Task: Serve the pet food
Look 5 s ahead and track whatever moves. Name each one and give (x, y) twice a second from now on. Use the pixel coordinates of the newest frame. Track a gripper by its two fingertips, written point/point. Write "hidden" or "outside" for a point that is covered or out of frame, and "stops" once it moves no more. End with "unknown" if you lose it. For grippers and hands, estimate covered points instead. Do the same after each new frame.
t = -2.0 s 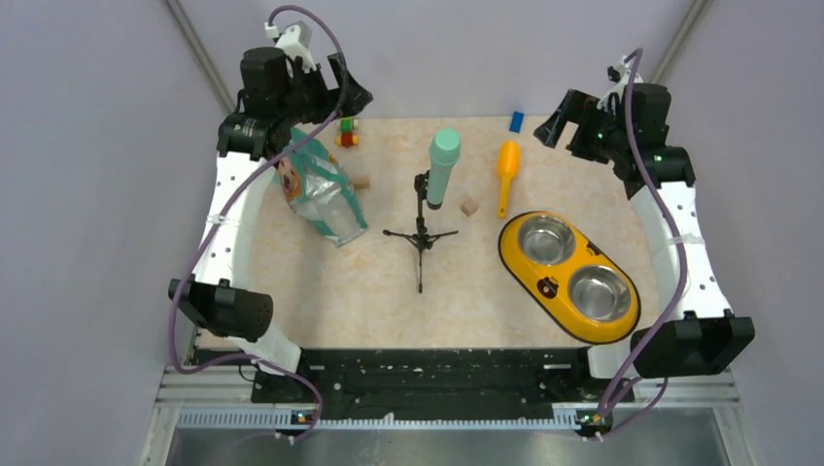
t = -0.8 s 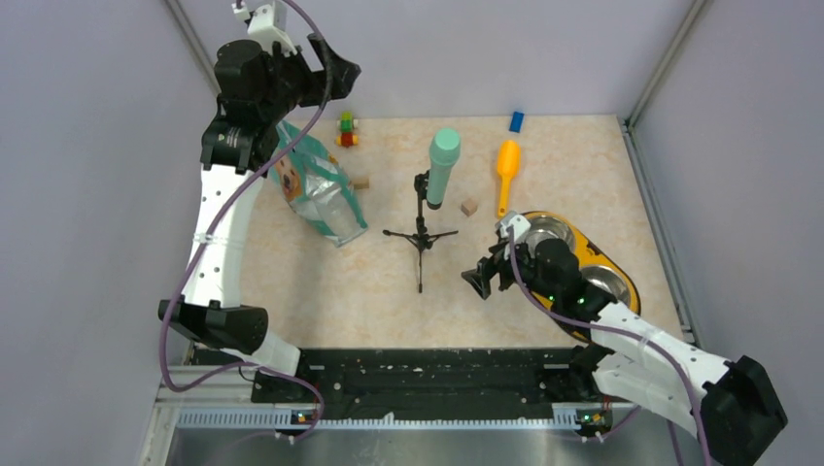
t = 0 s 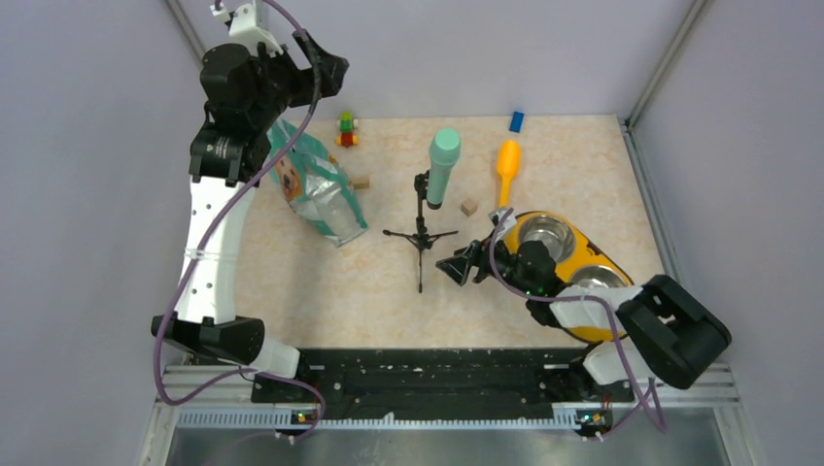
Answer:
green microphone on black tripod: (430, 201) (430, 201) (430, 201) (426, 195) (419, 166) (417, 135) (433, 105) (448, 86) stops
robot's left gripper: (309, 72)/(346, 61) (303, 73)/(342, 63) (296, 75)/(335, 65) (290, 75)/(331, 66) (284, 76)/(327, 67) (278, 79)/(322, 71) (272, 81)/(317, 72) (269, 86)/(314, 77) (262, 94)/(306, 81) (229, 118)/(269, 97) (273, 142)/(296, 128)
robot's right gripper: (437, 261)/(453, 252) (422, 269)/(430, 260) (407, 257)/(413, 251) (397, 243)/(403, 238) (389, 217)/(399, 214) (387, 183)/(399, 184) (401, 154)/(414, 158) (415, 136)/(430, 141) (419, 150)/(435, 155) (446, 167)/(474, 163) (473, 191)/(506, 183)

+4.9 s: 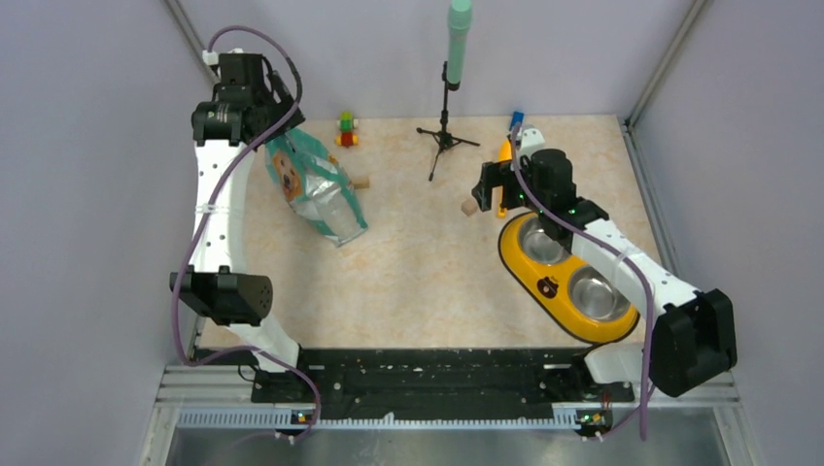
teal pet food bag: (317, 184) (324, 187) (404, 210) (411, 212) (407, 204) (408, 199) (415, 199) stops
robot's left gripper: (265, 139)/(296, 120) (314, 137)/(314, 137) (400, 178)/(400, 178) (415, 176)/(415, 176) (386, 155)/(386, 155) (407, 159)/(407, 159) (420, 154)/(420, 154) (421, 123)/(453, 117) (375, 95)/(397, 86) (390, 130)/(406, 121) (400, 132)/(412, 125)
robot's right gripper: (474, 190)/(508, 182) (475, 183)/(512, 178) (478, 151)/(516, 154) (470, 153)/(500, 162) (473, 156)/(503, 166) (473, 151)/(504, 161) (466, 147)/(489, 155) (462, 143)/(486, 151) (439, 144)/(460, 149) (417, 144)/(435, 148) (416, 142)/(428, 145)

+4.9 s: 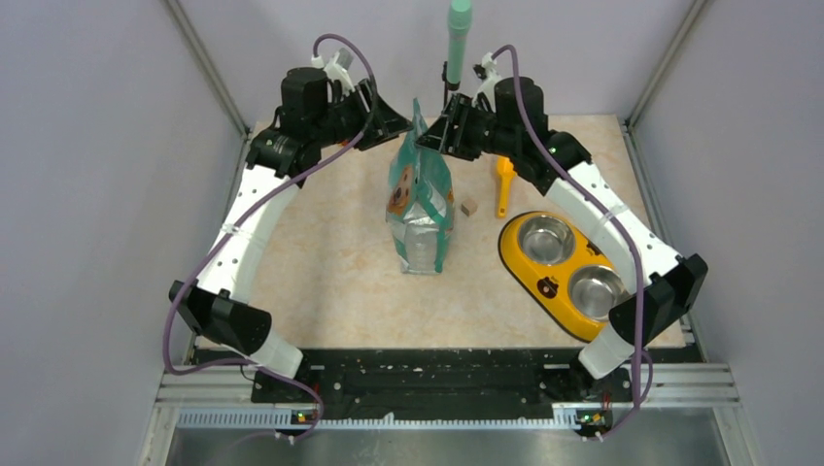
robot's left gripper: (400, 132)/(412, 125) (404, 136)/(415, 129) (409, 137)/(416, 133) (413, 134)/(413, 134) (406, 133)/(406, 133) (418, 132)/(418, 132) (420, 131)/(420, 131) (418, 134)/(418, 134) (413, 131)/(413, 131) (400, 113)/(400, 113) (405, 112)/(440, 105)
robot's right gripper: (416, 143)/(429, 146) (419, 138)/(422, 139) (416, 141)/(416, 141) (421, 139)/(421, 139) (447, 134)/(447, 134) (416, 138)/(429, 143) (419, 141)/(421, 143) (425, 144)/(425, 144) (439, 145)/(439, 145) (455, 133)/(455, 133) (451, 135)/(451, 135)

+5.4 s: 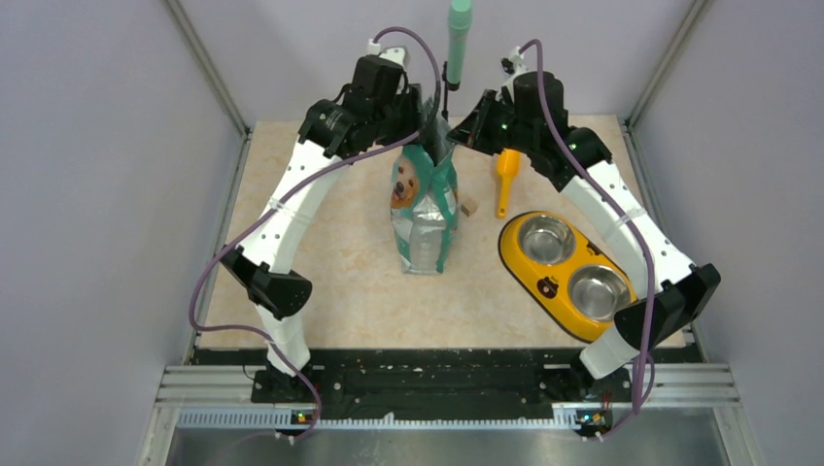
teal pet food bag: (425, 193) (423, 194) (422, 194) (421, 194) (414, 195) (395, 197) (377, 198) (384, 206) stops
robot's left gripper: (406, 134)/(424, 133) (417, 138)/(417, 138) (417, 139)/(417, 139) (416, 140)/(416, 140) (396, 137)/(396, 137) (340, 122)/(340, 122) (399, 148)/(399, 148) (427, 180)/(427, 180) (396, 157)/(396, 157) (392, 153)/(392, 153) (388, 149)/(394, 150)
robot's right gripper: (450, 135)/(450, 135) (435, 122)/(459, 127) (425, 131)/(448, 133) (420, 141)/(445, 141) (426, 141)/(427, 141) (378, 134)/(378, 134) (409, 170)/(409, 170) (435, 198)/(435, 198) (440, 199)/(440, 199) (436, 193)/(436, 193) (436, 188)/(436, 188)

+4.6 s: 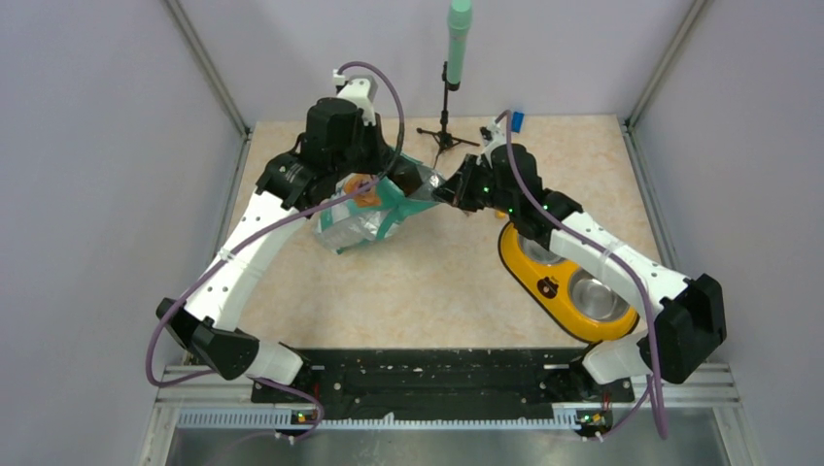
teal pet food bag: (379, 202) (385, 206) (384, 205) (372, 195) (363, 185) (363, 184) (362, 184) (367, 186) (374, 188) stops
robot's left gripper: (389, 151)/(389, 151) (379, 137)/(406, 142) (405, 153)/(435, 169) (388, 146)/(422, 164) (356, 132)/(389, 141) (357, 137)/(377, 141) (356, 139)/(356, 139) (367, 143)/(367, 143) (390, 154)/(390, 154) stops
robot's right gripper: (436, 191)/(436, 191) (436, 184)/(436, 184) (433, 184)/(434, 184) (403, 152)/(403, 152) (395, 148)/(395, 148) (395, 148)/(395, 148) (400, 148)/(408, 149) (484, 140)/(515, 144) (471, 179)/(497, 183) (433, 148)/(451, 153) (427, 164)/(427, 164)

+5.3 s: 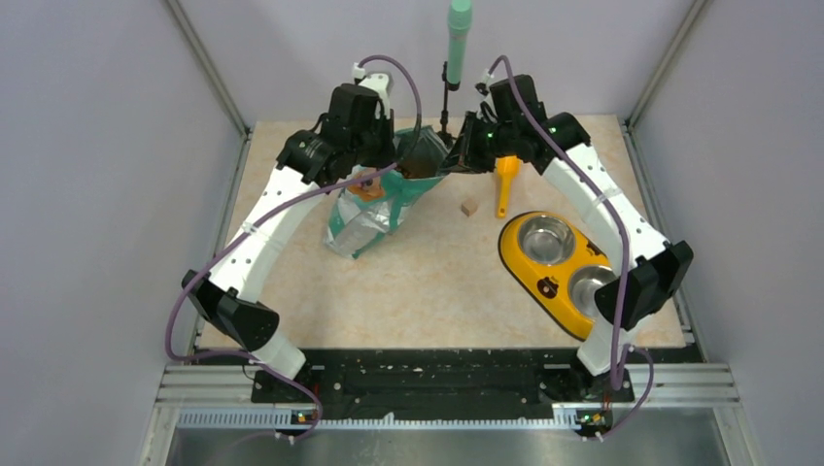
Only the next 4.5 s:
teal pet food bag: (385, 191) (388, 193) (390, 195) (391, 197) (391, 197) (389, 196) (383, 194) (381, 196) (378, 201) (375, 207)
yellow scoop: (507, 173) (507, 173) (507, 173) (507, 173) (506, 173) (496, 194) (477, 232) (464, 235) (453, 234) (449, 236)
robot's left gripper: (394, 153)/(394, 153) (397, 155)/(397, 155) (401, 157)/(401, 157) (403, 161)/(403, 161) (403, 161)/(403, 161) (398, 158)/(398, 158) (383, 154)/(383, 154) (380, 154)/(380, 154) (371, 162)/(371, 162) (368, 169)/(368, 169)
robot's right gripper: (441, 169)/(441, 169) (442, 175)/(465, 180) (486, 157)/(515, 160) (491, 199)/(516, 206) (496, 204)/(500, 205) (489, 216)/(495, 216) (487, 278)/(493, 277) (466, 265)/(477, 262) (458, 249)/(488, 243) (450, 269)/(478, 259)

